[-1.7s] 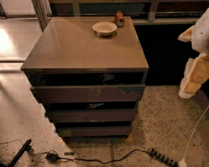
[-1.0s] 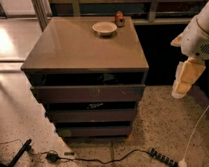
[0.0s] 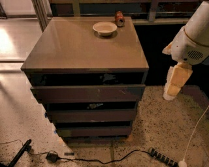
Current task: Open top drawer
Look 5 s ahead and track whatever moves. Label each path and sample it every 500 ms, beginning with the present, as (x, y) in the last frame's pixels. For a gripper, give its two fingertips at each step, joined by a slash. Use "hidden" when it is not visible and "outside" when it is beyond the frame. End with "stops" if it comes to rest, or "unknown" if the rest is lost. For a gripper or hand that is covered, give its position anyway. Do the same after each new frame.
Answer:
robot gripper: (163, 52)/(168, 98) (154, 61)/(160, 100) (147, 67)/(153, 100) (140, 71)/(146, 100) (134, 75)/(139, 99) (133, 76)/(139, 100) (132, 79)/(139, 104) (129, 81)/(137, 104) (125, 80)/(133, 104) (122, 81)/(130, 106) (121, 83)/(130, 109)

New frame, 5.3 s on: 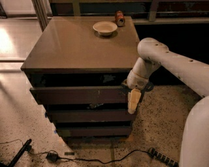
gray top drawer: (88, 90) (87, 94) (87, 98) (87, 101) (86, 103) (86, 106) (86, 109) (85, 111) (85, 113) (85, 114) (85, 115)
robot gripper: (121, 84)/(131, 112) (122, 89)/(133, 114) (124, 94)/(137, 120) (126, 98)/(140, 126) (128, 102)/(144, 133) (130, 108)/(148, 141) (133, 114)/(151, 149) (134, 118)/(155, 156) (135, 121)/(159, 163) (136, 123)/(161, 165) (136, 125)/(162, 166)

